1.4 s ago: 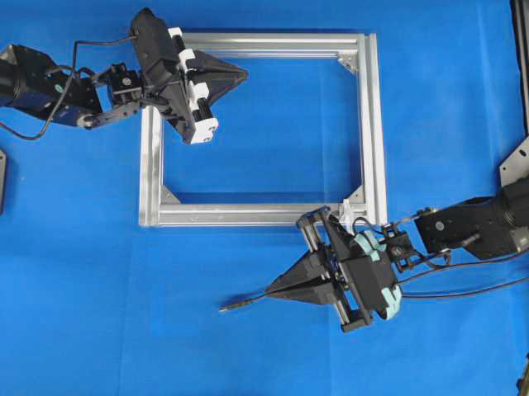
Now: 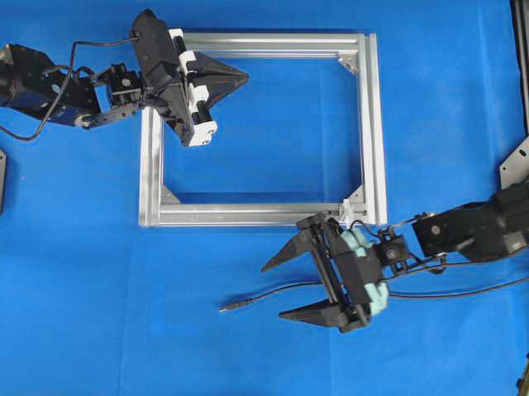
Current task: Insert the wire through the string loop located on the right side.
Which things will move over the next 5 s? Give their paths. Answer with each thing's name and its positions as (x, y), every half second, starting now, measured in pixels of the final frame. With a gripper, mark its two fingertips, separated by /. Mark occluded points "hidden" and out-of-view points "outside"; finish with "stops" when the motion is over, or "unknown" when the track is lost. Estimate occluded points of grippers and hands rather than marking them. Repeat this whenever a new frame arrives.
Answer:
black wire with plug: (374, 292) (373, 291) (373, 289) (372, 288) (373, 288) (374, 287) (376, 286) (379, 284) (382, 282) (405, 262) (428, 241)
robot's right gripper: (283, 323)/(263, 269) (270, 322)/(256, 272) (267, 313)/(257, 281) (262, 298)/(261, 297) (265, 297)/(265, 296) (266, 297)/(266, 295) (266, 296)/(266, 295) (266, 297)/(266, 295) (278, 292)/(278, 291) (351, 273)/(351, 272) (416, 250)/(415, 249)

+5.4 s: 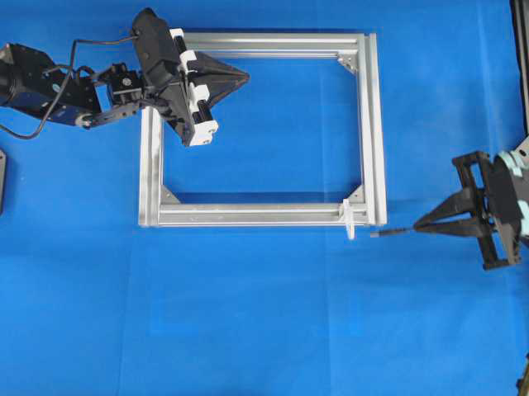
black wire with plug: (449, 224) (448, 214) (447, 205) (447, 201) (447, 201) (446, 202) (445, 204) (427, 211) (420, 215) stops
robot's left gripper: (245, 77)/(247, 80) (247, 76)/(248, 79) (247, 76)/(248, 79) (247, 76)/(248, 79) (247, 76)/(248, 79) (247, 76)/(248, 79) (248, 75)/(249, 79) (248, 75)/(249, 78) (248, 75)/(249, 79) (251, 104)/(251, 108) (244, 197)/(244, 201)
robot's right gripper: (421, 231)/(421, 230) (413, 204)/(413, 203) (413, 204)/(413, 203) (413, 205)/(413, 203) (413, 204)/(413, 203) (413, 204)/(413, 203) (408, 207)/(408, 206) (371, 211)/(371, 210) (351, 214)/(351, 213) stops

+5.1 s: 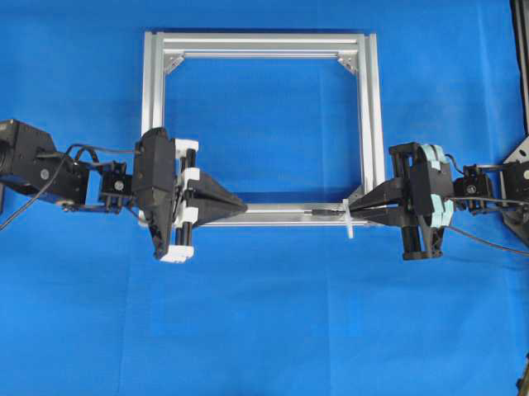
robot's left gripper: (243, 207)/(243, 210) (250, 214)/(250, 218) (319, 216)/(319, 220) (332, 212)/(333, 218) (333, 186)/(335, 240) (325, 191)/(327, 243) (325, 193)/(327, 243) (325, 193)/(327, 243) (325, 214)/(326, 221) stops
robot's right gripper: (350, 214)/(350, 213) (350, 214)/(350, 213) (351, 214)/(351, 213) (351, 214)/(351, 212) (351, 214)/(351, 213) (351, 214)/(351, 213) (351, 214)/(351, 213) (351, 214)/(351, 213) (350, 214)/(350, 213) (352, 216)/(352, 215) (359, 244)/(354, 188)

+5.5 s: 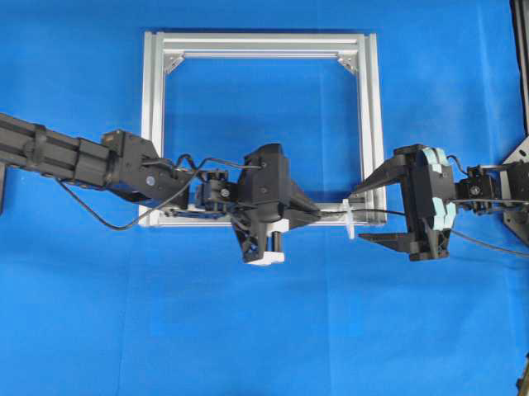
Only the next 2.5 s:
black wire with plug: (415, 219) (384, 229) (350, 229) (334, 225) (334, 225) (343, 220)
robot's left gripper: (319, 214)/(319, 221) (267, 212)/(267, 220) (188, 201)/(188, 209) (151, 196)/(151, 204) (150, 198)/(149, 206) (144, 181)/(140, 228)

